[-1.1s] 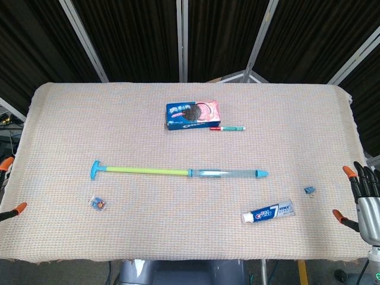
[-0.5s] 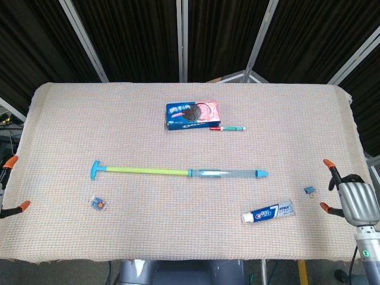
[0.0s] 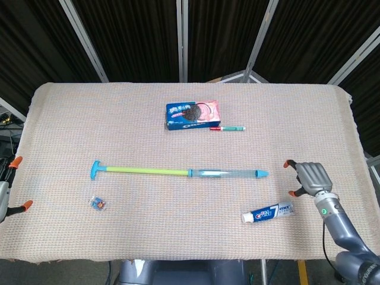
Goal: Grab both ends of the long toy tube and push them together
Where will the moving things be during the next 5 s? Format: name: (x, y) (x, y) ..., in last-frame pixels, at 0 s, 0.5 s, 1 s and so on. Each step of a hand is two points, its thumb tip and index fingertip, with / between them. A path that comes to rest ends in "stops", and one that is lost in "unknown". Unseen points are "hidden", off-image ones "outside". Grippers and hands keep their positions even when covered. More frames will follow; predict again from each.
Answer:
green and blue toy water pump tube: (179, 172) (179, 172) (179, 172) (179, 172) (177, 173) (176, 172) (175, 172) (175, 172) (175, 172) (176, 171) (176, 166)
left robot hand: (32, 201)/(21, 157) (34, 201)/(25, 157) (34, 201)/(24, 157) (34, 201)/(26, 157) (56, 187)/(55, 157) (85, 173)/(88, 157) (96, 171)/(100, 160) (98, 172)/(100, 163) (99, 171)/(100, 164) (100, 168)/(102, 162) (105, 163)/(106, 156)
right robot hand: (289, 192)/(284, 167) (267, 182)/(265, 164) (258, 181)/(256, 166) (253, 179)/(251, 169) (252, 179)/(251, 170) (250, 179)/(250, 170) (249, 178)/(248, 170) (249, 178)/(248, 170) (249, 177)/(248, 169) (249, 177)/(248, 168) (244, 175)/(243, 166)

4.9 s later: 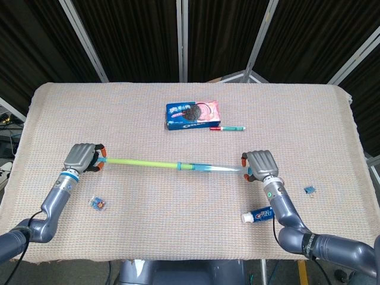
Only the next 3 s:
green and blue toy water pump tube: (175, 166) (178, 165) (181, 166) (184, 166) (185, 166) (186, 169) (186, 171)
left robot hand: (103, 163)/(104, 156) (112, 163)/(114, 156) (125, 164)/(126, 158) (135, 166)/(138, 159) (140, 167)/(142, 160) (123, 162)/(129, 138) (102, 155)/(105, 125)
right robot hand: (245, 175)/(244, 166) (241, 175)/(240, 165) (235, 175)/(234, 165) (229, 175)/(228, 165) (228, 174)/(227, 165) (241, 173)/(235, 149) (256, 172)/(251, 138)

